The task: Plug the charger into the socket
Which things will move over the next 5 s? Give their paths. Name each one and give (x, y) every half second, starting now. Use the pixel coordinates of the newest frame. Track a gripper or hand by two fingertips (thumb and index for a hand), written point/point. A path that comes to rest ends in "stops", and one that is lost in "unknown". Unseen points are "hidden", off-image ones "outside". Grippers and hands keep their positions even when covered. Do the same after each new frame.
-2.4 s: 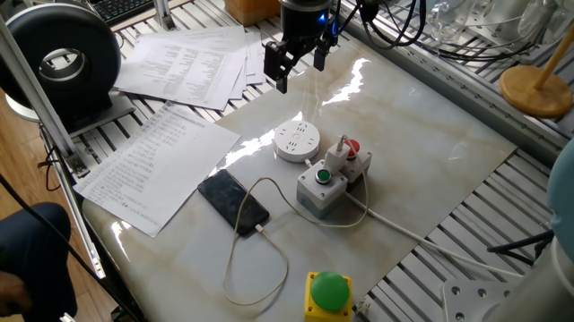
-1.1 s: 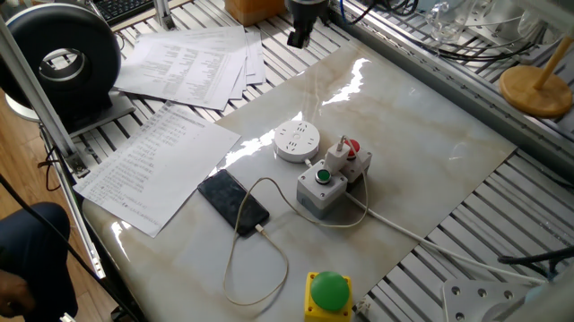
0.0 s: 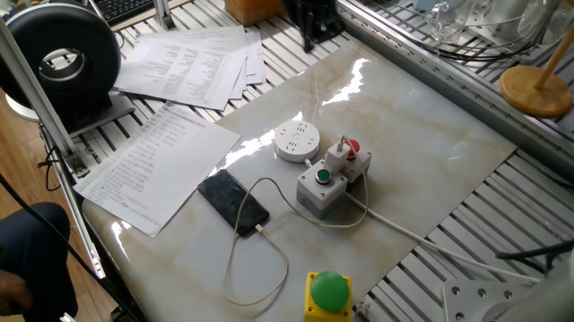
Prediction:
human hand: (31, 296)/(26, 310) (91, 267)/(94, 267) (150, 237)/(162, 225) (209, 207)/(230, 182) (189, 204)/(203, 178) (163, 199)/(170, 174) (85, 255)/(85, 254) (30, 298)/(25, 314) stops
gripper: (307, 51)/(307, 50) (334, 71)/(324, 66) (331, 88)/(318, 83) (324, 92)/(314, 88) (326, 82)/(313, 76) (334, 90)/(313, 82) (347, 114)/(324, 103) (348, 127)/(326, 115) (335, 112)/(317, 96) (317, 111)/(318, 88) (312, 112)/(319, 98)

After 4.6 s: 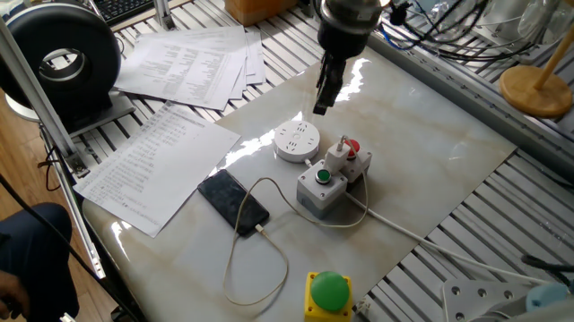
gripper: (315, 113)/(319, 90) (309, 111)/(317, 99) (293, 114)/(300, 107) (285, 116)/(293, 110) (281, 114)/(290, 109) (295, 106)/(298, 100) (310, 82)/(307, 78) (332, 101)/(310, 87) (338, 111)/(315, 101) (335, 113)/(317, 105) (341, 107)/(318, 96)

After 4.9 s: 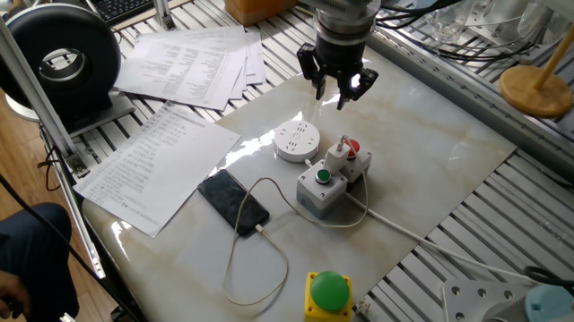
white charger plug: (336, 157) (336, 157) (336, 157) (336, 157) (336, 157) (336, 157) (337, 158) (338, 158) (339, 153) (342, 124) (330, 119)
gripper: (339, 107)/(319, 97) (351, 118)/(324, 105) (358, 135)/(332, 120) (357, 144)/(332, 129) (356, 151)/(332, 135) (355, 157)/(331, 141) (354, 162)/(330, 146) (344, 161)/(336, 155) (341, 155)/(341, 155) (345, 127)/(345, 126) (330, 110)/(330, 109)

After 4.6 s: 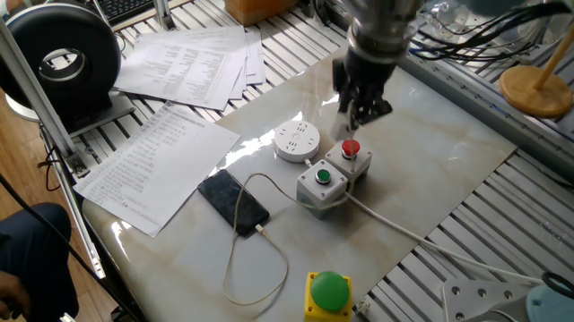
white charger plug: (342, 124) (327, 118) (312, 112) (302, 113) (299, 117) (303, 122) (307, 127) stops
gripper: (345, 127)/(345, 126) (330, 110)/(330, 109) (316, 110)/(316, 109) (300, 110)/(300, 109) (295, 111)/(295, 111) (298, 118)/(298, 117) (305, 124)/(305, 124) (311, 127)/(311, 126) stops

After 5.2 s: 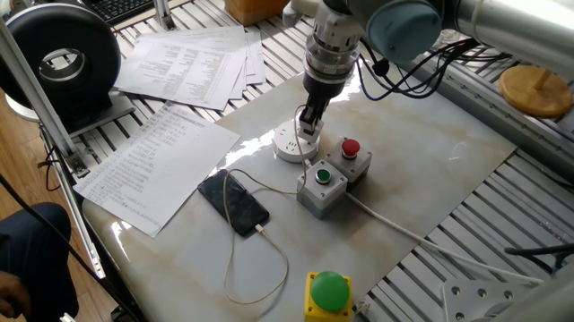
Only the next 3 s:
white charger plug: (310, 131) (310, 131) (304, 128) (298, 126) stops
round white power socket: (297, 141) (296, 139) (291, 137) (287, 135) stops
gripper: (309, 127)/(310, 126) (308, 127)/(308, 127) (299, 129)/(303, 123) (288, 125)/(298, 98) (305, 123)/(312, 98) (339, 117)/(339, 116) (336, 118)/(336, 117)

